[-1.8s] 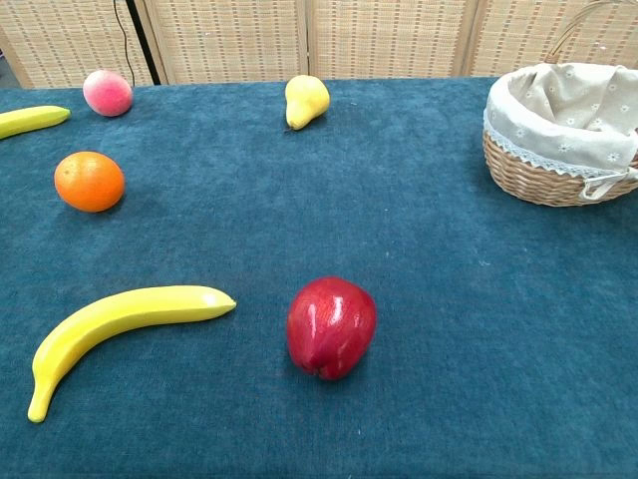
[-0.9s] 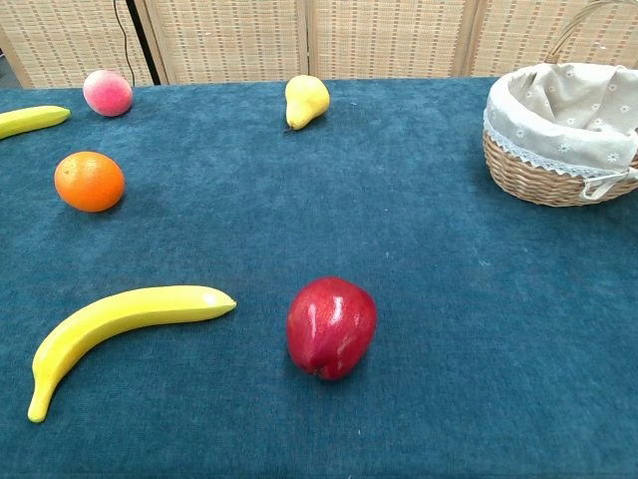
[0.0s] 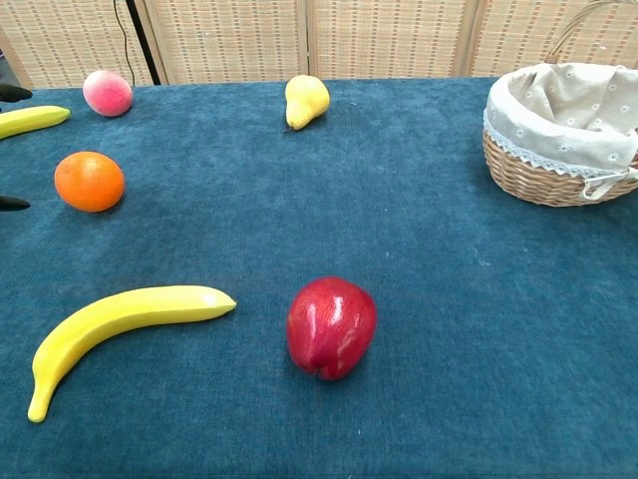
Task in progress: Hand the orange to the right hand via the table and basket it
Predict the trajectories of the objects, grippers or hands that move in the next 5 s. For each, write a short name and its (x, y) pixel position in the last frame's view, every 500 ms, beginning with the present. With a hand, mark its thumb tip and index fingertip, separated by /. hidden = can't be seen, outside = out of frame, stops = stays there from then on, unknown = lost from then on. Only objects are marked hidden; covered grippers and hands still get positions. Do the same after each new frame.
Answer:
orange: (90, 182) (90, 182) (67, 194) (106, 127) (230, 113) (307, 166) (342, 211) (363, 217) (349, 220) (332, 227) (330, 239)
left robot hand: (29, 205)/(31, 94) (96, 213)/(98, 118) (102, 211)/(95, 167) (148, 147)/(140, 107) (270, 141)/(270, 95) (346, 197)/(349, 151) (379, 242)/(382, 198) (399, 239)/(418, 174) (379, 217)/(406, 122) (302, 187)/(331, 62) (86, 144)/(108, 1)

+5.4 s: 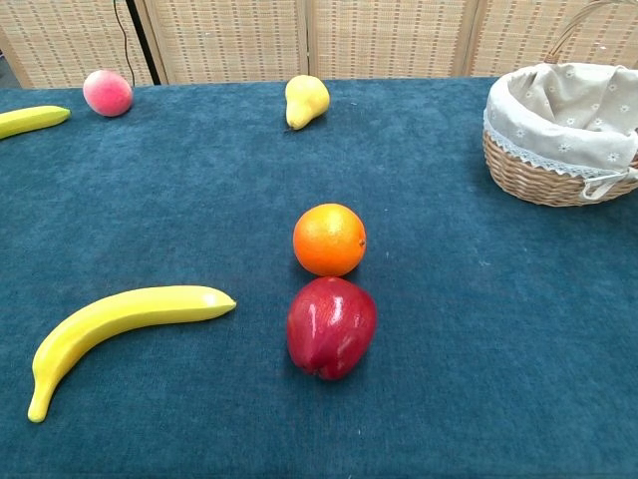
orange: (330, 239) (330, 239) (330, 239) (330, 239) (330, 239) (330, 239) (326, 253) (344, 233) (391, 170) (440, 102) (466, 58)
red apple: (331, 327) (331, 327) (331, 327) (331, 327) (330, 329) (328, 331) (325, 341) (325, 341) (326, 337) stops
right robot hand: outside (603, 43)/(598, 0) (478, 249)/(418, 107) (390, 254)/(349, 135) (349, 278)/(310, 167) (322, 281)/(291, 191) (297, 281)/(287, 224) (307, 250)/(312, 206) (352, 190)/(359, 143) (400, 128)/(405, 76) (427, 86)/(431, 37)

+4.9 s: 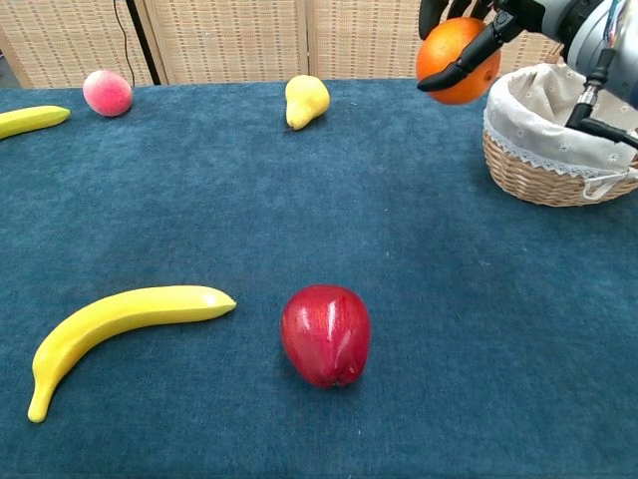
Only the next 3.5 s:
orange: (458, 61) (499, 48) (544, 50) (597, 57) (604, 62) (565, 139) (579, 149) (581, 151)
right robot hand: (419, 87)/(424, 38) (462, 81)/(462, 33) (508, 88)/(503, 41) (561, 96)/(553, 49) (580, 87)/(560, 27) (588, 100)/(558, 23) (608, 116)/(579, 29) outside

